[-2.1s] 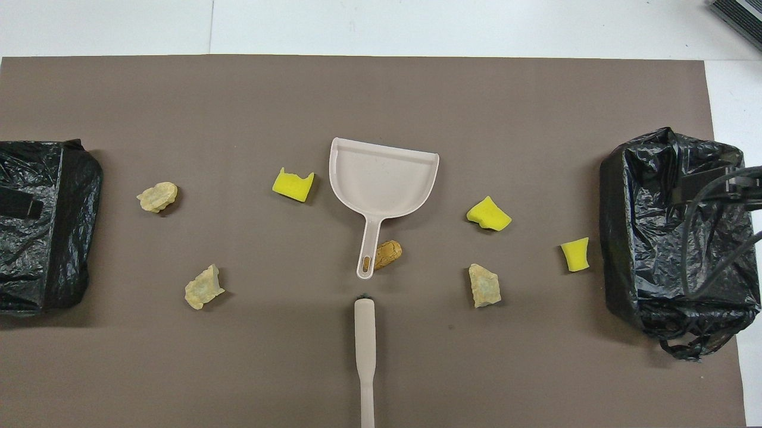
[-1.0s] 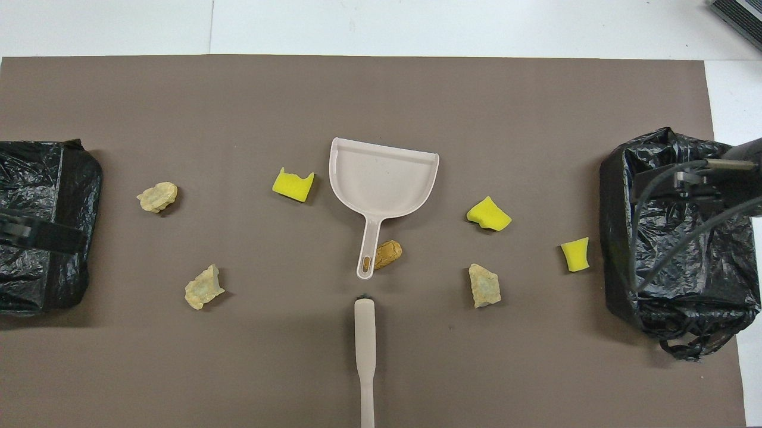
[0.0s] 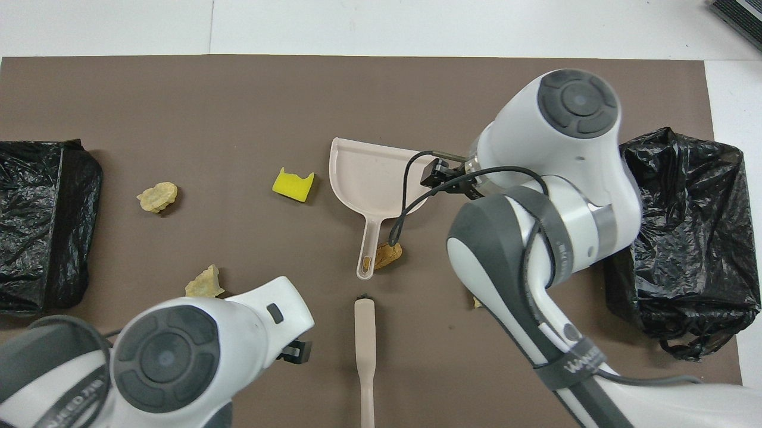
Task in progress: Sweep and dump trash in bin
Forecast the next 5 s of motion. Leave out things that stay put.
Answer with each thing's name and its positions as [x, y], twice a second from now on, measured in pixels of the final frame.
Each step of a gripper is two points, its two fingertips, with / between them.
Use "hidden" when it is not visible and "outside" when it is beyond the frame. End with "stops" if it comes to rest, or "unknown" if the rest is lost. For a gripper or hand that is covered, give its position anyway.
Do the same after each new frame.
beige dustpan: [381, 188] [381, 188] [381, 188] [381, 184] [382, 173] [399, 158] [406, 178] [425, 193] [458, 209] [463, 222] [474, 251]
beige hand brush: [366, 364] [366, 364] [366, 364] [351, 362] [312, 358] [241, 316] [113, 234] [89, 205] [113, 219] [133, 224] [179, 238]
pale oval pastry piece: [157, 196] [157, 196] [157, 196] [157, 196] [157, 196] [157, 196] [157, 196] [157, 196] [157, 196] [173, 195] [210, 194]
brown nugget: [382, 254] [382, 254] hidden hidden hidden [382, 254] [382, 254] [382, 255] [392, 269] [395, 268] [401, 266]
robot's left gripper: [322, 358]/[268, 348] [379, 399]/[331, 390] [385, 406]/[346, 399] [366, 403]/[353, 401] [325, 403]/[311, 401] [218, 333]/[203, 330] [108, 274]/[92, 272] [85, 238]/[69, 237] [109, 250]/[95, 249] [136, 260]/[122, 258] [193, 269]/[179, 268]
robot's right gripper: [458, 215]/[411, 199] [404, 243]/[360, 230] [394, 247]/[351, 237] [382, 253]/[358, 250] [383, 244]/[368, 244] [432, 222]/[416, 225] [467, 224]/[456, 234] [499, 213]/[493, 227] [533, 207]/[530, 222] [546, 214]/[546, 231] [556, 244]/[557, 261]

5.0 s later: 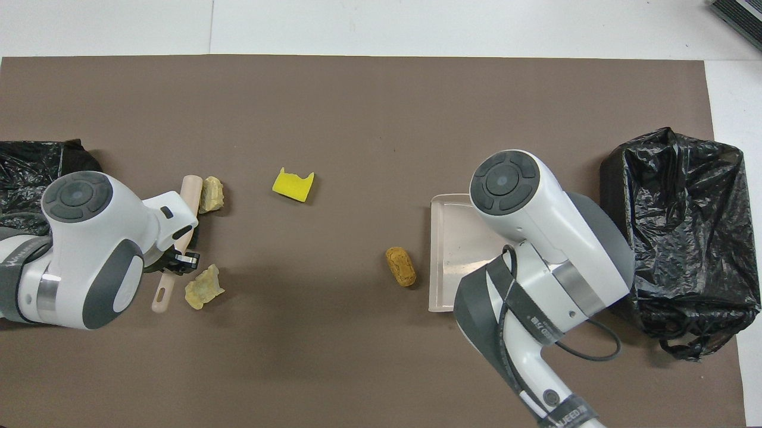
beige dustpan: [474, 252] [472, 255] [472, 248] [470, 247] [456, 254] [439, 249] [422, 243] [400, 241] [386, 245] [387, 250] [399, 253]
beige hand brush: [180, 238] [239, 252] [223, 268] [152, 300] [148, 311] [175, 300] [204, 272] [229, 244] [270, 241] [319, 271] [323, 305]
pale oval pastry piece: [211, 194] [273, 206] [284, 212] [283, 213] [283, 213] [283, 213] [283, 213] [283, 213] [299, 216] [350, 225] [385, 231]
pale bread chunk with crust: [204, 287] [204, 287] [204, 287] [204, 287] [204, 287] [214, 281] [232, 276] [241, 277] [239, 276] hidden [239, 275]
notched yellow sponge piece: [293, 184] [299, 184] [306, 184] [306, 184] [306, 184] [306, 184] [306, 184] [306, 184] [317, 185] [344, 188] [344, 193]
brown nugget: [401, 266] [401, 266] [401, 266] [401, 266] [395, 263] [381, 255] [361, 248] [340, 244] [333, 246] [353, 258] [385, 269]
robot's left gripper: [194, 269]/[181, 268] [244, 284]/[232, 282] [199, 297]/[185, 297] [151, 335]/[136, 337] [152, 345]/[138, 349] [187, 326]/[173, 330] [221, 295]/[208, 299] [241, 267]/[229, 270] [276, 267]/[263, 267] [327, 303]/[315, 300] [332, 341]/[319, 338]
robot's right gripper: [556, 245]/[557, 261] [553, 247]/[552, 263] [557, 233]/[556, 250] [555, 236]/[554, 253] [525, 252]/[523, 268] [515, 252]/[512, 268] [497, 251]/[492, 265] [472, 261]/[466, 275] [461, 258]/[457, 273] [457, 263]/[454, 278] [475, 257]/[473, 272]

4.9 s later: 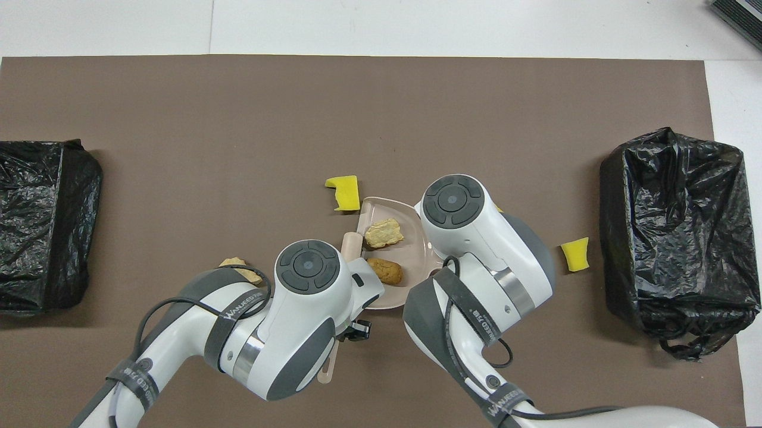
beige dustpan: [398, 253] [402, 252] [408, 239] [408, 239] [404, 239] [399, 235] [395, 230] [395, 224] [396, 223] stops
beige hand brush: [341, 303] [275, 310] [208, 319] [208, 307] [263, 283] [319, 270] [356, 277] [358, 264] [340, 249] [308, 226] hidden
pale oval pastry piece: [383, 232] [390, 227] [395, 214] [391, 216] [386, 218] [383, 214] [385, 206] [388, 200] [387, 199] [384, 196] [397, 193]
pale bread chunk with crust: [239, 275] hidden [239, 275] [246, 273] [281, 262] [335, 230] [367, 234] [378, 232] [376, 231] [376, 232] [386, 238]
notched yellow sponge piece: [344, 193] [344, 193] [344, 193] [344, 193] [344, 192] [341, 189] [338, 184] [336, 181] [339, 184] [346, 192] [380, 208]
brown nugget: [383, 270] [389, 266] [396, 254] [397, 254] [393, 255] [387, 251] [398, 243] [406, 237] [407, 235] [409, 232] [414, 236]
robot's left gripper: [340, 335]/[328, 332] [282, 343]/[267, 344] [216, 343]/[202, 347] [224, 334]/[211, 340] [286, 303]/[274, 309] [342, 294]/[330, 298] [385, 313]/[372, 314] [357, 285]/[344, 286] [276, 216]/[264, 212] [284, 235]/[274, 230] [319, 274]/[308, 268]
robot's right gripper: [471, 260]/[468, 275] [479, 255]/[477, 270] [484, 238]/[483, 253] [480, 225]/[481, 239] [477, 223]/[478, 238] [471, 225]/[471, 239] [466, 225]/[465, 240] [469, 222]/[467, 237] [471, 211]/[471, 226] stops

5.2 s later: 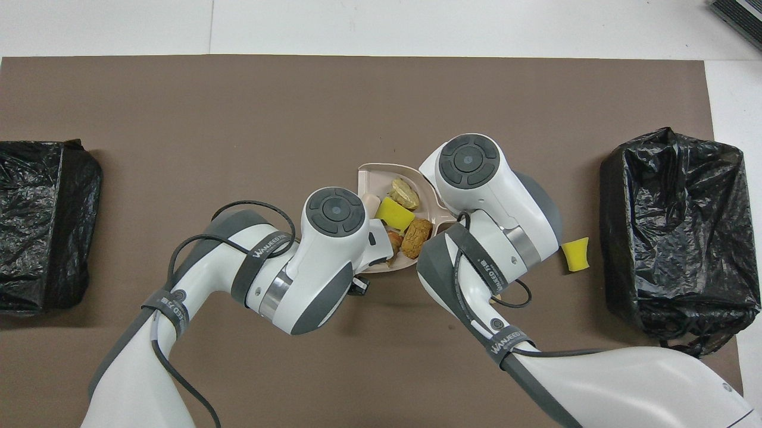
beige dustpan: [401, 218] [401, 214] [399, 208] [438, 200] [527, 196] [618, 216] [701, 246] [748, 239] [755, 245] [736, 242] [692, 232]
beige hand brush: hidden hidden [311, 233] [270, 230] [276, 248] [345, 311] [369, 342] [370, 353] [375, 367] stops
pale oval pastry piece: [402, 193] [404, 190] [401, 183] [439, 175] [525, 171] [611, 188] [694, 219] [723, 212] [705, 211] [692, 200] hidden
pale bread chunk with crust: [391, 241] [391, 238] [382, 242] [421, 236] [508, 234] [598, 254] [683, 282] [699, 269] [663, 265] [666, 276] hidden
notched yellow sponge piece: [394, 214] [399, 214] [388, 211] [428, 204] [517, 200] [606, 218] [689, 250] [710, 240] [688, 239] [694, 241] hidden
brown nugget: [416, 238] [416, 235] [417, 232] [456, 224] [544, 222] [635, 242] [728, 271] [740, 262] [708, 267] [706, 281] [700, 284]
robot's left gripper: [336, 284]/[325, 279] [336, 286]/[324, 281] [309, 271]/[296, 266] [266, 268]/[251, 266] [291, 293]/[276, 292] [363, 360]/[349, 359] [379, 376]/[365, 377] [375, 386]/[362, 387] [381, 412]/[368, 412] [387, 387]/[357, 388] [366, 320]/[316, 322]
robot's right gripper: [473, 208]/[473, 223] [475, 205]/[474, 219] [479, 202]/[479, 218] [522, 193]/[523, 209] [631, 192]/[632, 209] [737, 215]/[739, 232] outside outside outside outside [746, 251]/[739, 268]

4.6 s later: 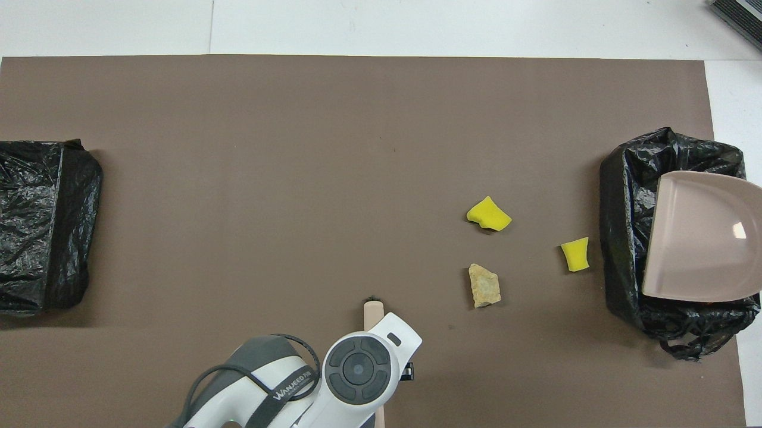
beige dustpan: [717, 237] [682, 230] [561, 198] [464, 193] [421, 194] [376, 198] [366, 199] stops
robot's left gripper: [392, 370]/[351, 372] [339, 298]/[288, 301] [230, 239]/[176, 237] [149, 214]/[84, 211] [108, 207]/[37, 200] [97, 196]/[28, 186] [90, 200]/[20, 191] [87, 200]/[17, 191] [87, 200]/[16, 191] [88, 200]/[17, 191] [163, 206]/[100, 192]
robot's right gripper: outside [706, 255]/[696, 270] [580, 264]/[563, 271] [481, 263]/[464, 264] [405, 268]/[389, 267] [367, 263]/[352, 261] [392, 276]/[346, 280] [402, 342]/[355, 347] [404, 404]/[357, 405] [392, 414]/[369, 415] [389, 415]/[376, 416]

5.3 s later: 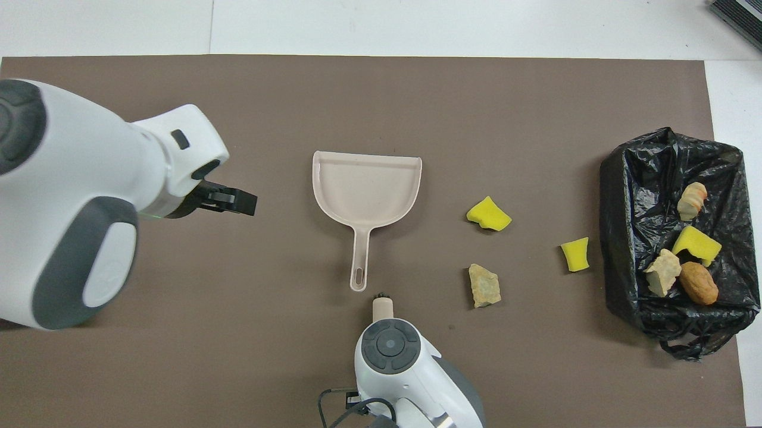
beige dustpan: [366, 199] [366, 199] [366, 199] [365, 199] [363, 204] [360, 229] [365, 258] [360, 255] [352, 249] stops
beige hand brush: [383, 365] [437, 336] [533, 287] [574, 281] [598, 297] hidden [509, 267] [530, 289] [503, 291] [465, 289] [419, 296]
irregular yellow sponge piece: [488, 214] [488, 214] [488, 214] [488, 214] [488, 214] [486, 214] [454, 206] [454, 206] [452, 204] [438, 195] [427, 193]
small yellow sponge piece: [575, 253] [575, 253] hidden hidden hidden hidden [476, 233] [481, 232] [478, 231] [446, 227] [395, 234]
pale squarish bread piece: [485, 285] [485, 285] [485, 285] [485, 285] [485, 285] [485, 285] [485, 285] [485, 285] [481, 283] [447, 280] [400, 284]
robot's left gripper: [251, 205]/[194, 194] [346, 231]/[299, 222] [380, 255]/[336, 246] [370, 259]/[346, 254] [331, 265]/[317, 258] [303, 272]/[295, 258] [295, 280]/[292, 264] [290, 276]/[287, 260] [277, 270]/[274, 255] stops
robot's right gripper: [393, 413]/[380, 413] [458, 372]/[445, 370] [545, 326]/[531, 325] [610, 328]/[596, 329] [611, 328]/[596, 328] [547, 322]/[534, 322] [529, 305]/[516, 308] [554, 331]/[541, 333] [516, 328]/[503, 329] [462, 325]/[450, 325] [411, 336]/[399, 337]

